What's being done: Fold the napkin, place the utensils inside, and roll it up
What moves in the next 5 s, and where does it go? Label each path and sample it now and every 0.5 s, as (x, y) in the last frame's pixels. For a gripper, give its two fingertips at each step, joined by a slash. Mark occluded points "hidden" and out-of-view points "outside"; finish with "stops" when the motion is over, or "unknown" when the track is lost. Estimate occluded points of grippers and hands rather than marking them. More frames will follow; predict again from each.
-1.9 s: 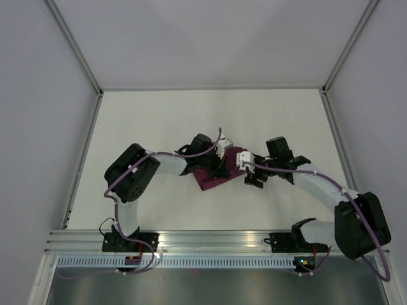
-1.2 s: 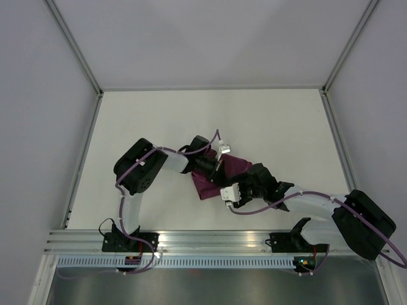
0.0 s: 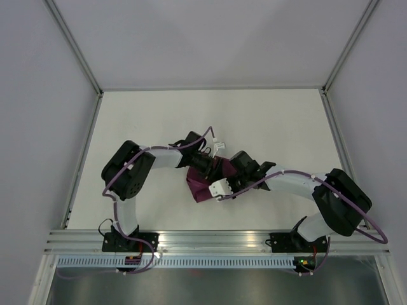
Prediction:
maroon cloth napkin: (214, 178) (215, 177) (215, 180) (216, 179) (217, 177) (216, 176) (216, 175) (220, 174) (224, 173) (227, 173) (229, 177)
robot's left gripper: (219, 183)/(225, 187) (197, 161)/(211, 165) (159, 138)/(175, 138) (179, 137)/(199, 149) (213, 164)/(224, 185) (218, 182)/(223, 202) (219, 180)/(222, 194) (222, 185)/(223, 186) (225, 181)/(225, 182) (231, 183)/(232, 184) (234, 186)/(234, 187)
robot's right gripper: (230, 191)/(228, 186) (229, 189)/(228, 186) (228, 190)/(227, 189) (227, 195)/(227, 195) (226, 193)/(226, 193) (222, 189)/(223, 189) (222, 189)/(223, 189) (224, 188)/(224, 187) (225, 177)/(226, 174) (248, 141)/(251, 137) (256, 161)/(259, 150)

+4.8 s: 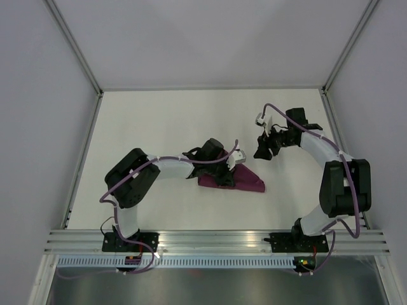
maroon cloth napkin: (230, 177) (228, 179) (226, 182) (226, 182) (222, 184) (219, 180) (218, 174) (220, 174) (223, 176) (226, 179) (229, 179)
robot's left gripper: (234, 185)/(234, 186) (232, 188)/(232, 189) (231, 190)/(231, 191) (230, 191)/(231, 191) (228, 189)/(229, 191) (213, 162)/(220, 165) (178, 129)/(193, 134) (204, 152)/(217, 165) (218, 171)/(225, 190) (229, 175)/(233, 190) (234, 185)/(235, 189)
robot's right gripper: (254, 156)/(258, 148) (249, 185)/(250, 172) (241, 198)/(240, 183) (235, 200)/(234, 187) (234, 193)/(234, 192) (233, 191)/(233, 189) (230, 182)/(230, 181) (230, 183)/(230, 182) (233, 188)/(233, 187) (236, 189)/(236, 189) (238, 189)/(239, 188)

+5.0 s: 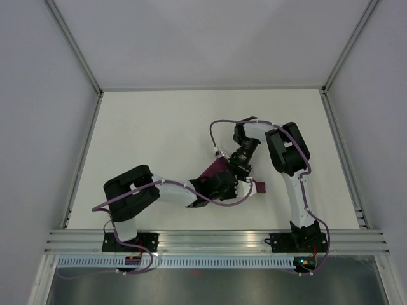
maroon cloth napkin: (229, 179) (230, 179) (230, 178) (228, 180) (224, 183) (223, 180) (223, 175) (225, 171) (230, 175) (233, 179) (238, 182)
robot's left gripper: (234, 185)/(235, 189) (234, 182)/(235, 185) (235, 182)/(236, 184) (233, 185)/(234, 186) (232, 188)/(233, 188) (227, 178)/(231, 182) (197, 146)/(207, 150) (189, 145)/(201, 151) (226, 168)/(232, 180) (233, 176)/(236, 188) (241, 185)/(241, 187)
robot's right gripper: (238, 189)/(239, 188) (249, 159)/(252, 154) (255, 167)/(259, 157) (242, 185)/(243, 170) (238, 189)/(238, 184) (237, 186)/(237, 184) (236, 182)/(236, 180) (234, 173)/(234, 172) (243, 186)/(243, 185) (245, 187)/(245, 187) (247, 189)/(247, 189)

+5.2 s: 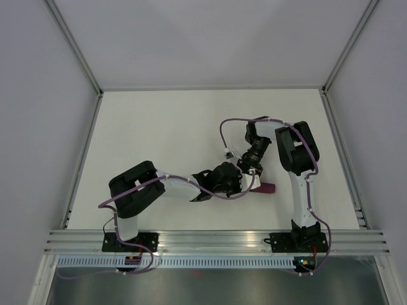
maroon cloth napkin: (240, 183) (247, 186) (248, 187) (245, 188) (240, 190) (235, 190) (233, 185) (233, 180) stops
robot's left gripper: (244, 186)/(244, 186) (249, 188)/(249, 188) (249, 188)/(249, 188) (246, 188)/(246, 188) (242, 193)/(242, 193) (237, 188)/(240, 189) (211, 166)/(216, 168) (189, 145)/(196, 148) (213, 162)/(219, 170) (235, 181)/(237, 190) (237, 179)/(239, 189)
robot's right gripper: (249, 189)/(249, 188) (253, 154)/(257, 148) (260, 168)/(265, 158) (254, 194)/(255, 182) (246, 198)/(246, 188) (243, 192)/(243, 188) (241, 189)/(241, 186) (240, 182)/(240, 180) stops

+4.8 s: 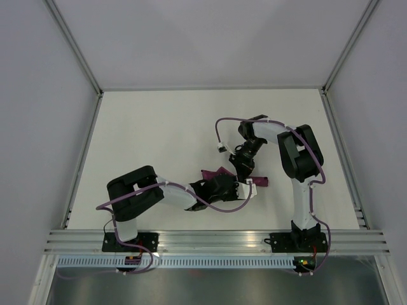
maroon cloth napkin: (234, 177) (234, 177) (234, 178) (236, 179) (240, 176) (242, 175) (241, 174) (237, 176) (233, 180) (231, 183) (229, 184)
robot's left gripper: (237, 180)/(239, 189) (235, 173)/(238, 183) (235, 172)/(238, 183) (237, 178)/(238, 182) (241, 177)/(242, 180) (243, 176)/(245, 178) (243, 174)/(245, 175) (242, 175)/(243, 176) (237, 181)/(238, 181) (236, 184)/(237, 184) (234, 183)/(236, 183)
robot's right gripper: (240, 183)/(240, 181) (240, 183)/(240, 181) (240, 183)/(240, 182) (240, 183)/(240, 182) (243, 173)/(245, 169) (267, 137)/(273, 134) (266, 153)/(271, 149) (254, 177)/(257, 165) (250, 182)/(251, 168) (245, 189)/(244, 176) (243, 181)/(242, 177)

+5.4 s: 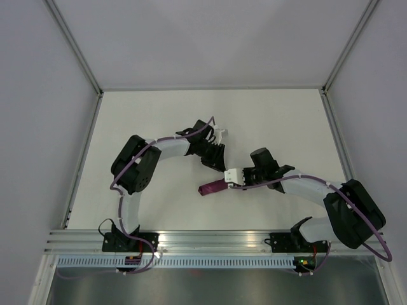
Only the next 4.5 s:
maroon cloth napkin: (228, 182) (227, 181) (226, 177) (226, 174) (226, 174) (227, 174) (228, 173) (231, 171) (235, 168) (241, 164)
robot's left gripper: (221, 170)/(225, 171) (197, 152)/(204, 154) (193, 158)/(202, 163) (202, 172)/(210, 180) (224, 173)/(229, 182) (224, 172)/(229, 181) (226, 171)/(228, 175) (230, 171)/(230, 171) (236, 166)/(236, 166) (243, 163)/(243, 163)
robot's right gripper: (242, 179)/(242, 177) (240, 177)/(240, 175) (237, 174)/(237, 172) (235, 172)/(235, 170) (235, 172)/(235, 170) (235, 172)/(235, 170) (235, 172)/(235, 169) (238, 162)/(239, 153) (254, 144)/(259, 135) (260, 150)/(267, 144)

